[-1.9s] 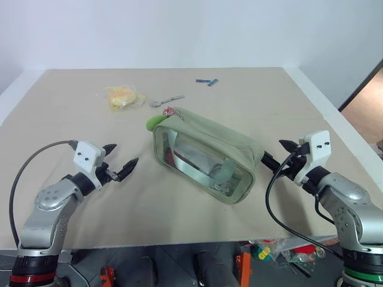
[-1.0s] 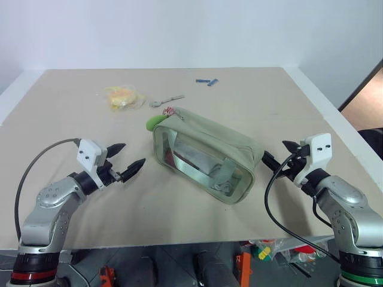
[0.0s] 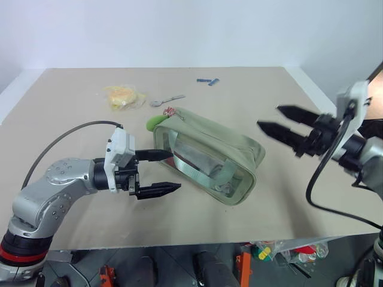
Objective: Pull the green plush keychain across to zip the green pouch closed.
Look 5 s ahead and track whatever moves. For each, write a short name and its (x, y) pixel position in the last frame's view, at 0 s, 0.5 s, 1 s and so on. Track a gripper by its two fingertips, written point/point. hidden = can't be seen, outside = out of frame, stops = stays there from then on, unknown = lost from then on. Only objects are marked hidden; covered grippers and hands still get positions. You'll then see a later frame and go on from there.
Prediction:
green pouch with clear window: (207, 155) (208, 154) (210, 151) (210, 145) (211, 140) (212, 140) (211, 139) (207, 135) stops
left gripper: (174, 155)/(181, 185) (176, 153)/(184, 184) (178, 153)/(187, 184) (180, 154)/(190, 185) (182, 154)/(193, 186) (182, 150)/(192, 182) (182, 148)/(192, 180) (181, 146)/(192, 178) (154, 129)/(172, 152) (142, 122)/(157, 135) (151, 123)/(156, 127)
right gripper: (276, 107)/(257, 122) (258, 130)/(246, 140) (250, 138)/(242, 145) (247, 126)/(241, 135) (253, 105)/(244, 124) (258, 129)/(241, 149) (252, 130)/(242, 142) (247, 127)/(242, 132) (245, 120)/(241, 125) stops

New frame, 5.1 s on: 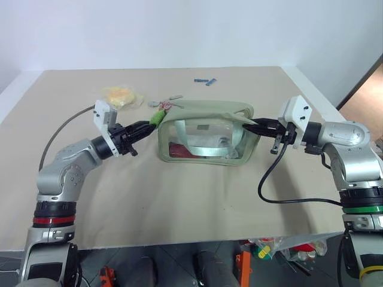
green pouch with clear window: (208, 133) (209, 133) (210, 134) (209, 134) (209, 134) (210, 134) (214, 135) (217, 135) (218, 135) (221, 134) (223, 135)
green plush keychain: (157, 118) (172, 112) (191, 106) (196, 104) (195, 104) (196, 105) (199, 106) (207, 97) (213, 87) (248, 80) (286, 105)
left gripper: (153, 123)/(156, 126) (170, 114)/(173, 118) (190, 106)/(195, 114) (181, 106)/(192, 126) (157, 116)/(168, 130) (168, 124)/(171, 127) (171, 124)/(174, 127) (173, 124)/(176, 126) (174, 123)/(177, 125) (178, 123)/(181, 125) (179, 124)/(182, 126)
right gripper: (246, 120)/(242, 125) (247, 121)/(243, 126) (248, 121)/(244, 126) (247, 121)/(243, 126) (247, 121)/(243, 126) (238, 110)/(232, 124) (215, 83)/(205, 120) (212, 87)/(206, 111) (219, 82)/(215, 94) (253, 78)/(249, 85) (288, 103)/(286, 107)

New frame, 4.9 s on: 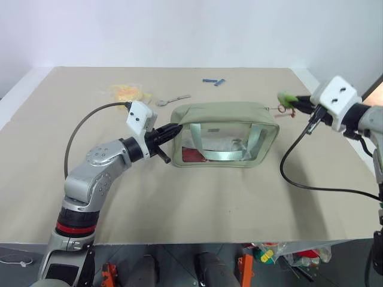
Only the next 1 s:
green plush keychain: (287, 100) (282, 124) hidden
right gripper: (290, 97)/(287, 102) (283, 123)/(281, 127) (274, 132)/(272, 135)

